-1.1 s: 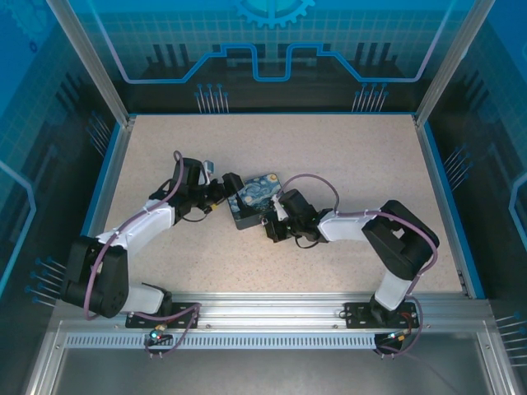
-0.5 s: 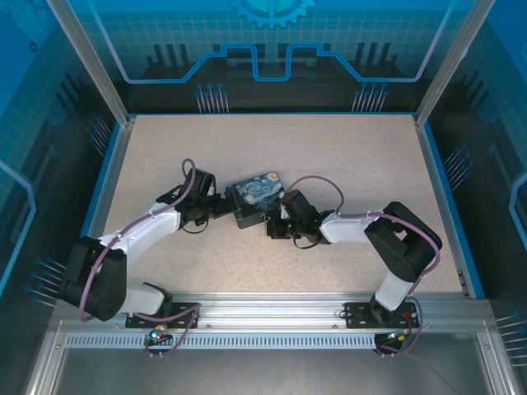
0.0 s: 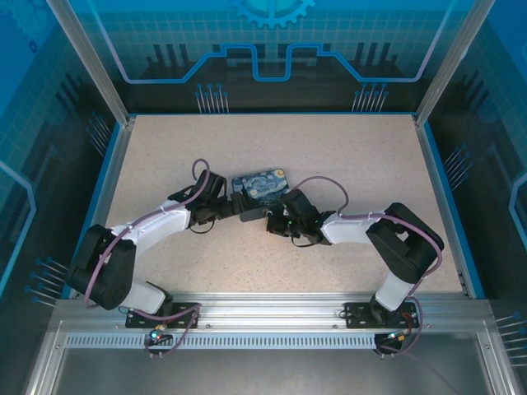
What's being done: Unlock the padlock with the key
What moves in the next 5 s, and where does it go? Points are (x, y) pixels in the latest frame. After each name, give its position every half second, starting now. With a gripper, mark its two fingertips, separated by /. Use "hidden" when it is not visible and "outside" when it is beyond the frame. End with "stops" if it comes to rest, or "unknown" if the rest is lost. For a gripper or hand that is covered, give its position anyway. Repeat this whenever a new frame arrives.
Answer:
Starry Night patterned tin box: (261, 194) (266, 193) (267, 190) (266, 187) (272, 186) (276, 186) (280, 186) (285, 185) (287, 183) stops
small blue padlock with key: (271, 217) (273, 216) (272, 214) (281, 205) (291, 206) (292, 206) (293, 207) (298, 207) (302, 202) (306, 196) (311, 194)
robot's left gripper: (213, 214)/(239, 206) (218, 213)/(243, 205) (221, 213)/(245, 205) (225, 212)/(249, 204) (220, 221)/(245, 213) (218, 220)/(244, 212) (234, 203)/(261, 199) (239, 198)/(266, 197) (242, 196)/(269, 195) (244, 195)/(270, 194) (247, 195)/(273, 194)
robot's right gripper: (269, 225)/(270, 225) (267, 224)/(268, 224) (266, 217)/(267, 218) (278, 209)/(279, 209) (286, 210)/(287, 211) (287, 212)/(288, 212) (289, 212)/(289, 212) (294, 212)/(295, 212) (299, 207)/(299, 208) (298, 200)/(299, 201) (302, 198)/(302, 198)

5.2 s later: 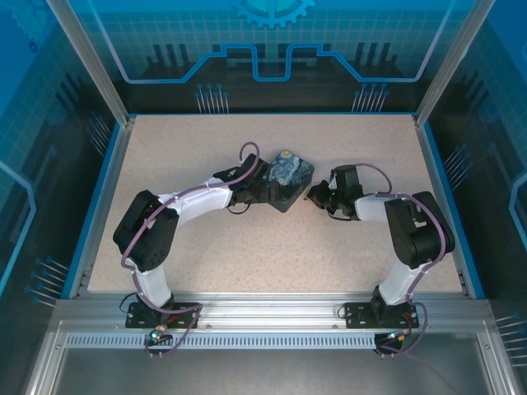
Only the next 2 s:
small blue padlock with key: (313, 193) (320, 197) (327, 201) stops
robot's left gripper: (247, 195)/(273, 194) (247, 196)/(274, 194) (238, 192)/(266, 190) (186, 182)/(215, 178) (159, 187)/(189, 183)
robot's right gripper: (308, 195)/(308, 196) (319, 202)/(320, 203) (338, 192)/(353, 210) (371, 185)/(397, 200) (360, 187)/(389, 193)

